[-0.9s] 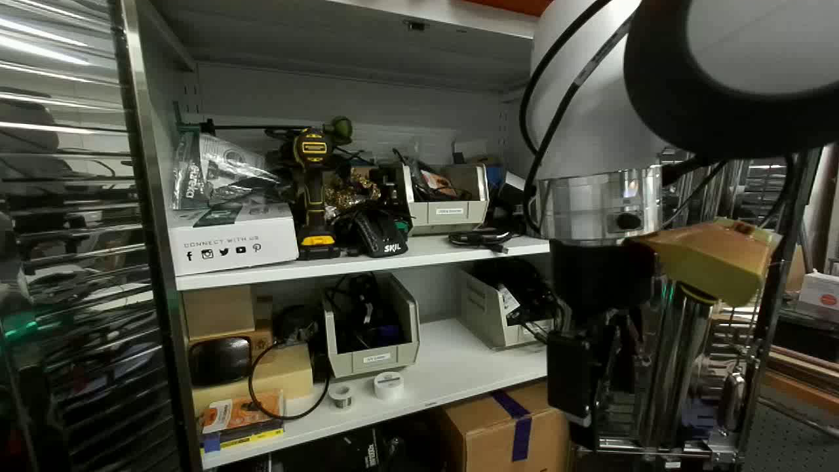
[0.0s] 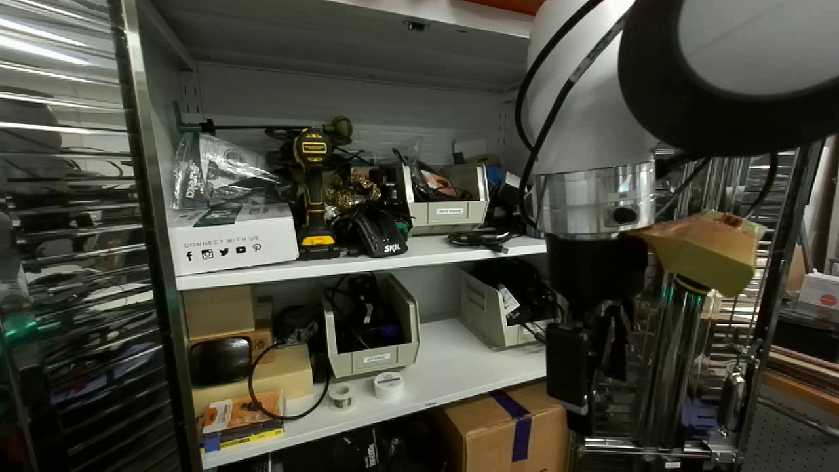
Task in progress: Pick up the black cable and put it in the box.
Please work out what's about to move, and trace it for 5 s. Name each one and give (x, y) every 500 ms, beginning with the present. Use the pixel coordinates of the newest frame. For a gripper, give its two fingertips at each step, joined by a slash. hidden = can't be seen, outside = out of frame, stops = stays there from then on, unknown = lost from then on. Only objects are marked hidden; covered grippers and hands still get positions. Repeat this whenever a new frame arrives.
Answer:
coiled black cable: (480, 239) (480, 239) (480, 239) (480, 239) (480, 239) (480, 239) (480, 239) (480, 240) (473, 240) (493, 222) (505, 199)
gripper: (611, 376)/(580, 427) (557, 304)/(549, 344) (507, 278)/(516, 305) (499, 232)/(511, 253) (490, 235)/(499, 253) (478, 230)/(486, 246) (487, 242)/(491, 247) (489, 242)/(490, 245) (471, 243)/(471, 247) (487, 228)/(484, 233) (487, 202)/(482, 206)

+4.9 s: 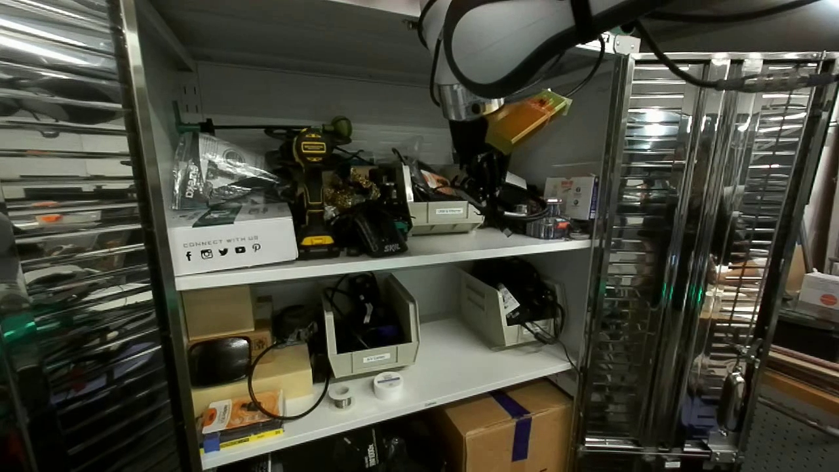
coiled black cable: (510, 207) (491, 178) (480, 156) (469, 163) (458, 170) (455, 175) stops
gripper: (491, 209)/(487, 213) (466, 178)/(461, 180) (456, 156)/(451, 157) (440, 153)/(434, 154) (437, 142)/(432, 142) (436, 133)/(432, 132) (425, 158)/(420, 156) (431, 149)/(406, 141) (411, 164)/(374, 153) (395, 192)/(352, 186) (411, 211)/(361, 212)

